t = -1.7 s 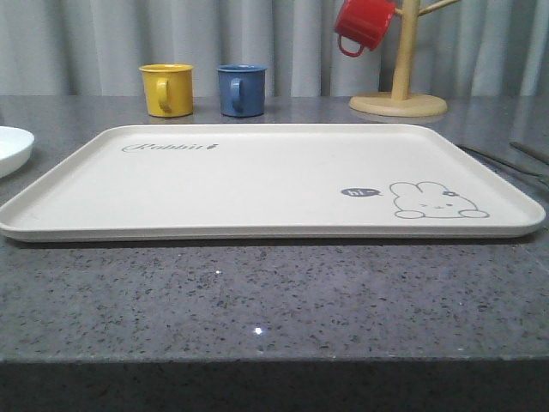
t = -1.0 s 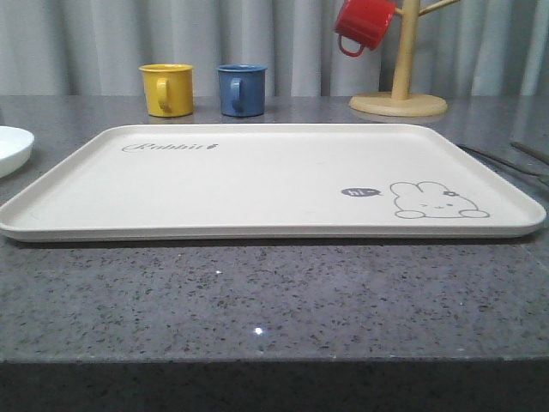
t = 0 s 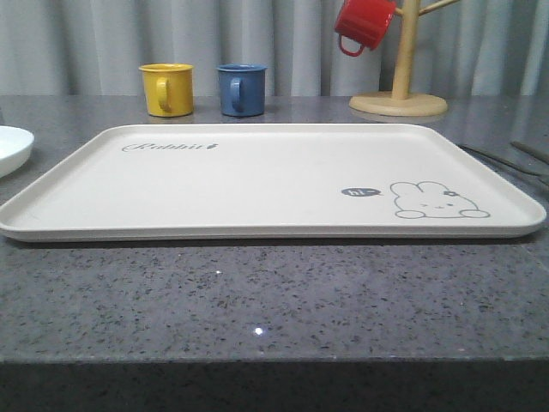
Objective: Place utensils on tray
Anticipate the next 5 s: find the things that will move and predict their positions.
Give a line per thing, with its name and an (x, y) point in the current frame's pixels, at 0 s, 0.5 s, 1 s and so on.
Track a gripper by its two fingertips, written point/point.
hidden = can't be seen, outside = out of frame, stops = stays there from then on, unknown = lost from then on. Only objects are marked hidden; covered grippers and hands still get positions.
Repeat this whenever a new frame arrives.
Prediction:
white plate: (12, 150) (12, 150) (12, 150) (12, 150) (12, 150) (12, 150) (12, 150) hidden hidden (102, 71) (154, 154)
robot's left gripper: outside outside outside outside outside outside outside outside outside (153, 40)/(154, 41) (200, 157)/(200, 158)

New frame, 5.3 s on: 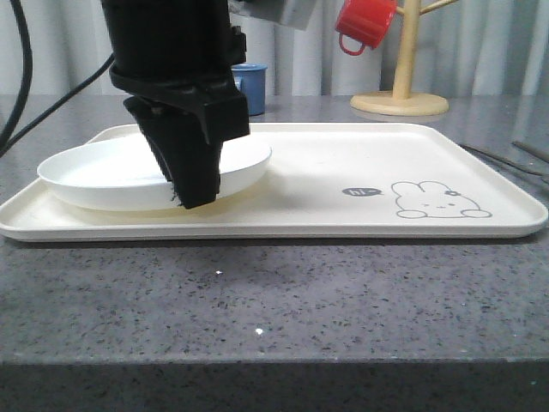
metal fork: (511, 165) (511, 165) (511, 165) (511, 165) (511, 165) (511, 165) (511, 165) (511, 165) (511, 165) (511, 165) (498, 163)
robot's left gripper: (196, 179)/(198, 181) (206, 129)/(220, 142) outside outside outside outside stops
robot's right gripper: outside outside outside outside outside outside outside outside (530, 136)/outside (521, 172)/outside (531, 171)/(539, 171)

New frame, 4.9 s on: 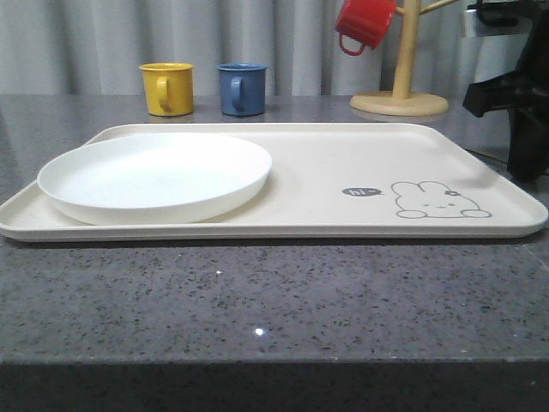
metal fork: (511, 165) (446, 157) (381, 149) (328, 152) (320, 175) stops
metal chopsticks: hidden hidden hidden (533, 153) (533, 153) (533, 153) (533, 153) (533, 153) (533, 153) (535, 152) (508, 98)
robot's right gripper: (528, 171)/(542, 170) outside (445, 88)/(453, 87) (321, 144)/(328, 145) (317, 157)/(324, 158) (321, 151)/(353, 151) (420, 50)/(453, 54) outside outside outside outside

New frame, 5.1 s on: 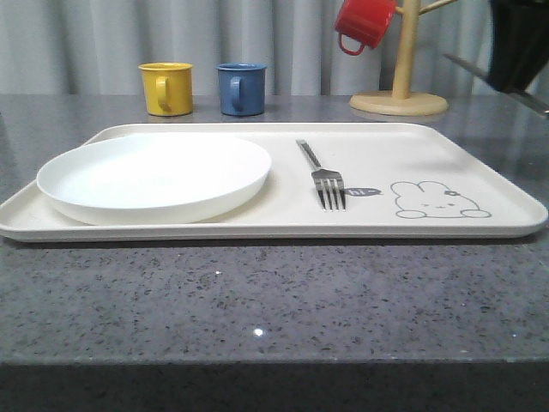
metal chopsticks: (503, 87) (391, 161) (389, 179) stops
metal spoon: hidden hidden hidden hidden hidden hidden hidden hidden (503, 119) (469, 171) (463, 186)
robot's right gripper: (525, 79)/(542, 80) (384, 147)/(400, 149) (382, 166)/(400, 168) (418, 114)/(456, 118) outside outside outside outside (468, 89)/(479, 91) (445, 151)/(455, 153) (438, 161)/(458, 164)

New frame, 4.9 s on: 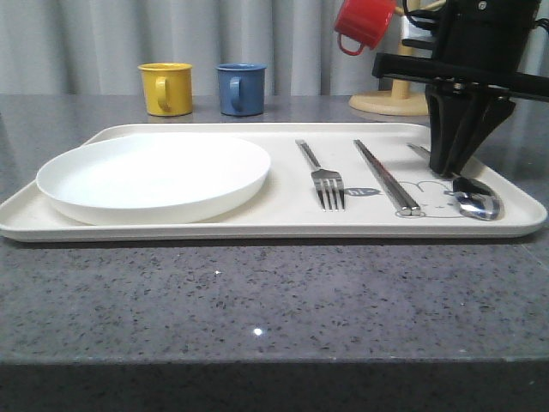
robot's right gripper: (441, 162)/(455, 164) (425, 138)/(462, 144) outside/(485, 5) outside outside outside outside outside stops

